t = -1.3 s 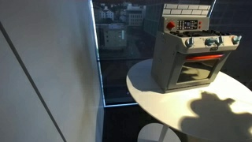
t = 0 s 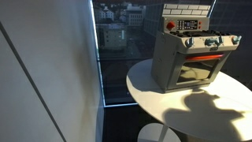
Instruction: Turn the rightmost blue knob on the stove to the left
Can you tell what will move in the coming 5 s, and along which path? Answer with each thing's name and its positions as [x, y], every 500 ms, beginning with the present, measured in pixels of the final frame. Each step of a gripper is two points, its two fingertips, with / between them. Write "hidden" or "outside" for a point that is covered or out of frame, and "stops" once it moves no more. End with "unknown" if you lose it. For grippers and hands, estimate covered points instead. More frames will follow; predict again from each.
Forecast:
robot gripper: outside outside [246, 38]/[250, 36] [242, 38]/[247, 35] [236, 36]/[246, 38] [233, 35]/[247, 41] [232, 35]/[245, 42] [231, 34]/[242, 43] [230, 34]/[240, 43] [231, 35]/[240, 43] [232, 36]/[239, 43]

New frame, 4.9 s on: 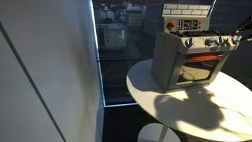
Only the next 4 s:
robot gripper: [232, 36]/[239, 43] [234, 38]/[238, 42] [235, 39]/[237, 41] [235, 40]/[237, 41] [235, 40]/[237, 40] [237, 39]/[242, 39] [242, 38]/[250, 38] [246, 39]/[250, 37] outside

